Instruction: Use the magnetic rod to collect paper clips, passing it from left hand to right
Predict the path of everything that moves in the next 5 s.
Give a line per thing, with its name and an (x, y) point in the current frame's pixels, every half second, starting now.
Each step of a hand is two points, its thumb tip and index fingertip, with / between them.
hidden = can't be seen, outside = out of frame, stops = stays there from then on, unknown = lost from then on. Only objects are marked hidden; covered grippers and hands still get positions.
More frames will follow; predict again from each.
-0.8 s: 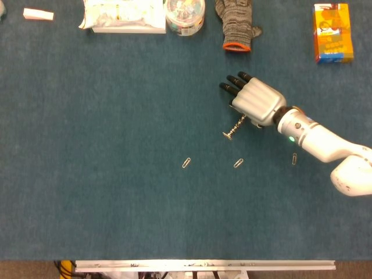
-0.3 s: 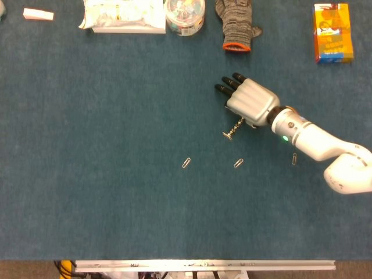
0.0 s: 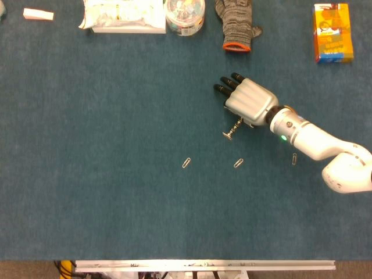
beaded metal magnetic rod: (237, 125) (237, 125) (235, 124) (238, 126) (244, 131) (246, 144) (245, 149) (244, 149) (245, 146) (255, 133) (273, 111)
silver paper clip: (238, 163) (238, 163) (238, 163) (238, 163) (238, 163) (238, 163) (238, 163) (237, 164) (238, 159) (248, 145) (262, 123)
silver five-fingered robot hand: (245, 117)/(235, 109) (245, 117)/(238, 111) (244, 117)/(239, 113) (244, 119)/(239, 113) (246, 124)/(241, 119) (248, 136)/(243, 131) (247, 141)/(242, 136) (246, 142)/(241, 137) (248, 138)/(242, 133) (261, 126)/(255, 121) (281, 105)/(275, 99)

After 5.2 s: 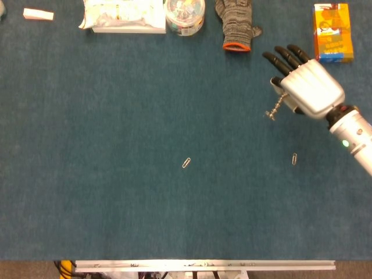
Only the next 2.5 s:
beaded metal magnetic rod: (279, 103) (280, 93) stops
silver paper clip: (267, 115) (269, 107) (267, 112) stops
silver five-fingered robot hand: (288, 98)/(282, 91) (294, 90)/(285, 73) (326, 99)/(310, 59) (359, 108)/(351, 62) outside outside

